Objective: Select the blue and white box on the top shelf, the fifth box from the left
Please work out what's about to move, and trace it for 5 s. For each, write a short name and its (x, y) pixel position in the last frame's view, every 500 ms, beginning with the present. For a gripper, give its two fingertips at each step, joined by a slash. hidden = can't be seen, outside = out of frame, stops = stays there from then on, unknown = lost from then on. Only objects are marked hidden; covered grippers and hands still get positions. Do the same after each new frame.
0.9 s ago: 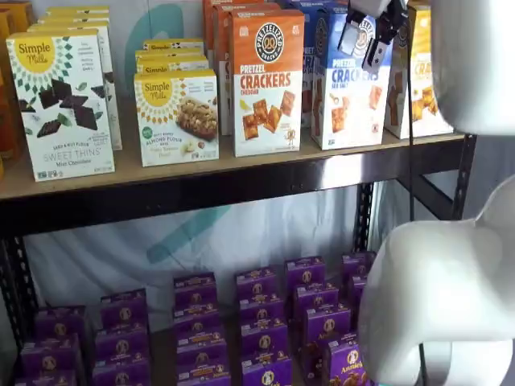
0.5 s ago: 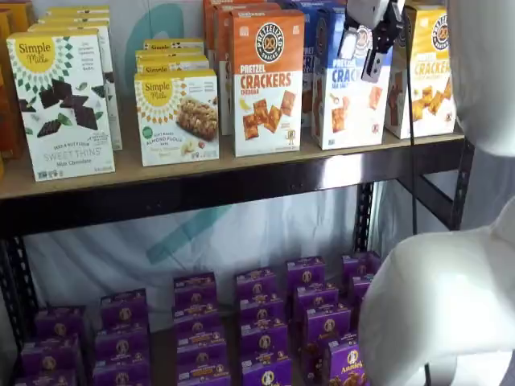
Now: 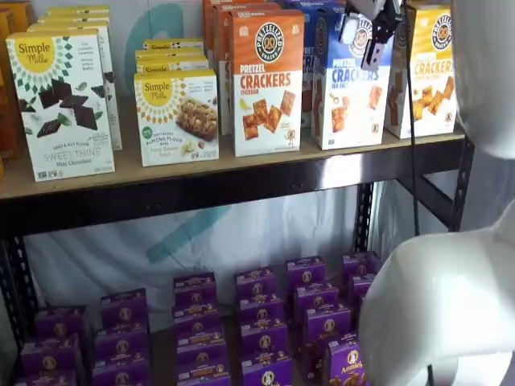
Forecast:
robot gripper: (346, 43)/(369, 69) (352, 16)/(376, 39) (354, 1)/(371, 15) (351, 8)/(365, 21) (347, 14)/(359, 28) (346, 21)/(356, 35) (351, 31)/(362, 45) (351, 38)/(362, 53) (350, 40)/(359, 54) (351, 40)/(358, 54) (354, 37)/(361, 49)

